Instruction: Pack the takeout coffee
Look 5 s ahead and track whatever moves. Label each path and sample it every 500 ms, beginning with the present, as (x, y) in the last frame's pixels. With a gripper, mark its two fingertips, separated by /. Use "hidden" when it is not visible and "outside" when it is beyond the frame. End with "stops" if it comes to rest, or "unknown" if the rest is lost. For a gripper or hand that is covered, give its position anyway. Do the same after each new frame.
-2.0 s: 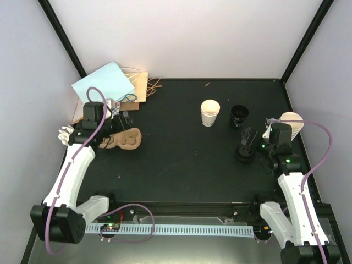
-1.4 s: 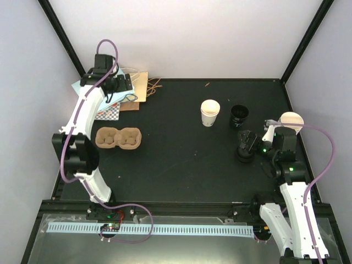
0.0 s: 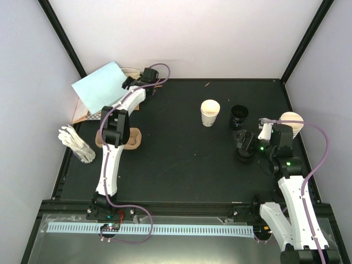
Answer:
light blue paper bag: (103, 87) (103, 87) (103, 87) (101, 89) (99, 71) (112, 64) (150, 103) (172, 134) (170, 138) (169, 137) (169, 135)
robot's left gripper: (122, 84)/(136, 94) (121, 80)/(132, 90) (120, 86)/(129, 94) (117, 85)/(117, 85) (108, 65)/(108, 65) (108, 62)/(108, 62) (145, 107)/(145, 107) (157, 133)/(157, 133) (155, 141)/(156, 141) stops
robot's right gripper: (233, 133)/(249, 138) (233, 132)/(249, 137) (231, 132)/(247, 137) (230, 132)/(246, 137) (233, 129)/(249, 133) (232, 131)/(247, 134) (226, 134)/(240, 135) (204, 142)/(218, 142) (201, 144)/(216, 147) (191, 147)/(204, 151) (181, 148)/(193, 152)

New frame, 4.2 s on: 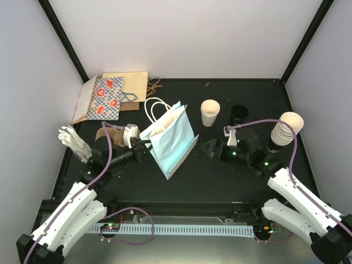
light blue paper bag: (170, 139) (169, 136) (169, 135) (170, 136) (170, 137) (169, 137) (169, 137) (168, 136) (170, 136) (173, 135) (180, 143)
robot's left gripper: (155, 141)/(155, 141) (154, 140)/(155, 140) (153, 139)/(153, 140) (151, 140)/(151, 140) (150, 140)/(151, 140) (150, 140)/(150, 140) (149, 140)/(149, 140) (145, 139)/(145, 139) (143, 141)/(143, 141) (141, 144)/(142, 143) (125, 137)/(135, 136)
robot's right gripper: (201, 146)/(213, 150) (185, 147)/(197, 151) (181, 148)/(193, 152) (186, 153)/(199, 156) (188, 154)/(201, 156) (192, 154)/(199, 155) (193, 153)/(194, 153) (195, 152)/(195, 152) (200, 154)/(200, 154) (203, 154)/(203, 154) (207, 156)/(207, 156)

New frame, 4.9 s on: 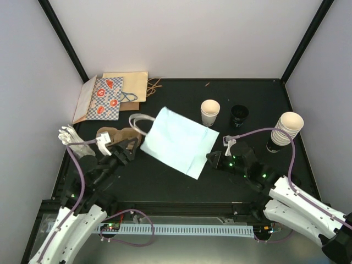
light blue paper bag: (179, 143) (182, 145) (186, 148) (188, 150) (187, 151) (187, 152) (188, 154) (188, 154) (188, 154) (187, 153) (185, 152)
robot's left gripper: (128, 140)/(137, 138) (134, 133)/(144, 132) (145, 147)/(153, 146) (145, 149)/(154, 147) (141, 138)/(152, 136) (142, 139)/(153, 140) (142, 134)/(156, 137) (144, 136)/(157, 139) (139, 132)/(151, 134) (127, 129)/(139, 129) (123, 129)/(135, 129)
robot's right gripper: (207, 156)/(207, 156) (209, 156)/(209, 156) (210, 157)/(210, 157) (209, 159)/(209, 159) (209, 160)/(209, 160) (209, 161)/(209, 161) (210, 162)/(210, 162) (210, 161)/(210, 161) (211, 161)/(211, 161) stops

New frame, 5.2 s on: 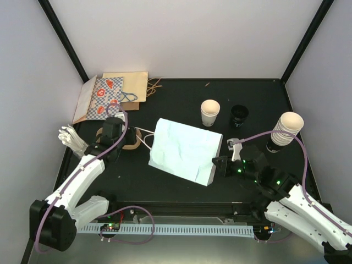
light blue paper bag: (185, 152) (177, 150) (178, 146) (159, 152) (156, 151) (160, 144) (163, 139) (167, 135) (171, 131) stops
robot's left gripper: (123, 130)/(134, 129) (126, 129)/(127, 129) (137, 122)/(138, 122) (140, 119)/(140, 119) (148, 117)/(148, 117) (153, 106)/(153, 106) (157, 97)/(157, 97) (159, 95)/(160, 95) (163, 96)/(163, 96) (166, 97)/(166, 97) (165, 97)/(167, 97)
robot's right gripper: (213, 160)/(213, 160) (212, 162)/(213, 162) (205, 162)/(211, 162) (202, 157)/(208, 156) (195, 160)/(201, 159) (190, 162)/(196, 161) (195, 160)/(202, 159) (195, 149)/(203, 146) (182, 130)/(194, 124) (172, 126)/(185, 119) (180, 120)/(180, 120)

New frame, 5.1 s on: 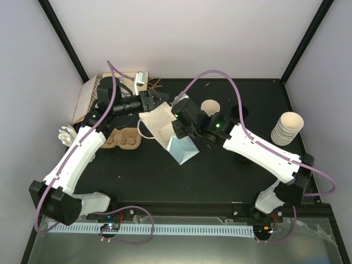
light blue paper bag: (170, 133) (171, 131) (173, 130) (173, 131) (173, 133) (177, 132) (183, 131) (186, 129) (187, 126) stops
robot's left gripper: (164, 98)/(168, 97) (142, 104)/(153, 108) (127, 132)/(143, 133) (147, 144)/(157, 141) (148, 134)/(155, 131) (154, 125)/(157, 124) (156, 119)/(157, 119) (158, 109)/(159, 108) (159, 101)/(160, 100) (153, 102)/(162, 101) (130, 129)/(145, 129)
robot's right gripper: (179, 120)/(179, 120) (182, 118)/(182, 118) (185, 117)/(185, 117) (184, 119)/(184, 119) (183, 119)/(186, 118) (191, 115)/(195, 114) (198, 109)/(198, 109) (201, 104)/(201, 104) (200, 98)/(202, 98) (198, 100)/(206, 99) (208, 104)/(217, 101)

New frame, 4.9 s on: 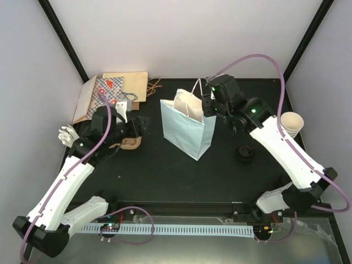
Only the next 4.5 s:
brown pulp cup carrier: (118, 137) (118, 137) (118, 137) (118, 137) (118, 137) (117, 137) (114, 133) (118, 132) (152, 161) (186, 189)
robot's left gripper: (135, 120)/(149, 119) (128, 135)/(143, 135) (131, 133)/(144, 134) (132, 138)/(141, 139) (132, 138)/(136, 138) (129, 135)/(130, 135) (122, 122)/(123, 122) (126, 131)/(126, 131) (157, 164)/(157, 164) (191, 173)/(203, 180)
robot's right gripper: (203, 100)/(213, 98) (214, 131)/(223, 128) (216, 143)/(225, 140) (216, 143)/(225, 141) (217, 144)/(225, 141) (217, 144)/(226, 141) (217, 144)/(227, 141) (217, 144)/(227, 141) (217, 145)/(227, 142) (219, 146)/(230, 143)

